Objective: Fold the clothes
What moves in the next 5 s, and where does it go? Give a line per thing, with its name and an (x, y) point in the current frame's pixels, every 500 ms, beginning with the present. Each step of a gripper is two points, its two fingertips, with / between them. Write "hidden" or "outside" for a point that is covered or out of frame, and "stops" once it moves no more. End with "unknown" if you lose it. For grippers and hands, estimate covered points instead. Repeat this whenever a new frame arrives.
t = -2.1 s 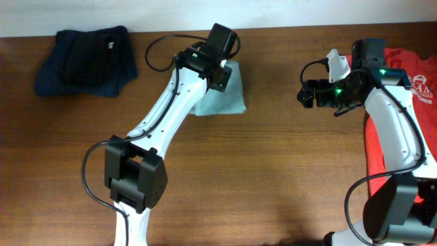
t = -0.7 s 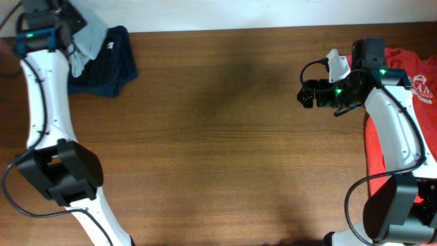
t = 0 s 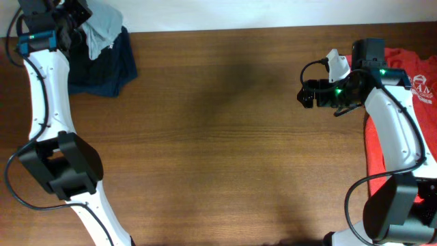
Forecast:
light blue folded garment: (95, 28) (99, 44) (96, 49) (93, 48) (89, 46) (92, 53) (91, 53) (91, 54) (90, 55) (88, 57) (86, 58)
robot's left gripper: (82, 3)/(84, 2) (89, 23)/(90, 22) (78, 40)/(80, 39) (80, 35)/(81, 34) (72, 29)/(74, 28) (74, 51)/(77, 50) (49, 62)/(71, 47) (68, 37)/(72, 35) (91, 70)/(94, 68) (84, 60)/(88, 55) (76, 47)/(79, 44)

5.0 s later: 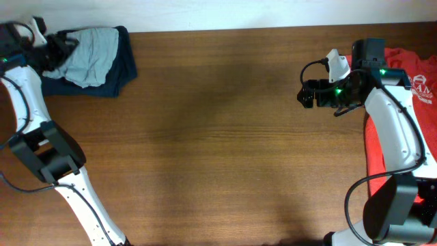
robot's left gripper: (76, 47)/(79, 44) (76, 59)/(80, 53) (95, 41)/(99, 34) (118, 61)/(121, 55) (104, 35)/(107, 28) (83, 32)/(89, 29) (143, 36)/(182, 32) (156, 38)/(196, 36) (155, 24)/(196, 22) (123, 47)/(169, 46) (135, 116)/(171, 113)

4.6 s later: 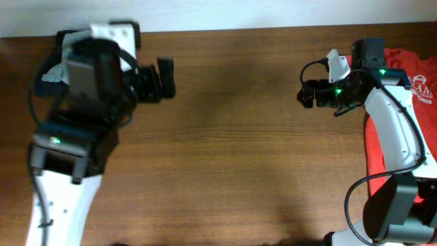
robot's left gripper: (125, 62)/(169, 60) (133, 123)/(168, 120) (126, 154)/(158, 149) (125, 163)/(157, 157) (119, 167)/(151, 159) (108, 166)/(141, 156) (111, 160)/(147, 156) stops
robot's right gripper: (298, 97)/(327, 97) (298, 97)/(327, 97) (298, 97)/(327, 97) (298, 97)/(327, 97) (298, 97)/(327, 97) (298, 97)/(327, 97) (298, 97)/(327, 97) (298, 97)/(327, 97) (298, 97)/(327, 97) (298, 97)/(327, 97) (304, 85)/(336, 83)

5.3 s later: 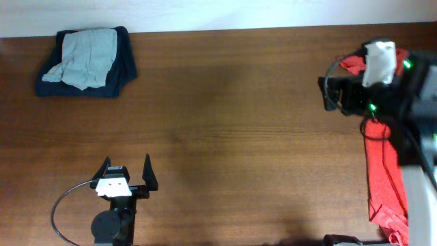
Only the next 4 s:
robot's right gripper: (319, 79)/(358, 73) (339, 137)/(392, 123) (318, 161)/(363, 148) (302, 150)/(341, 137) (303, 149)/(339, 142) (302, 151)/(337, 145) stops

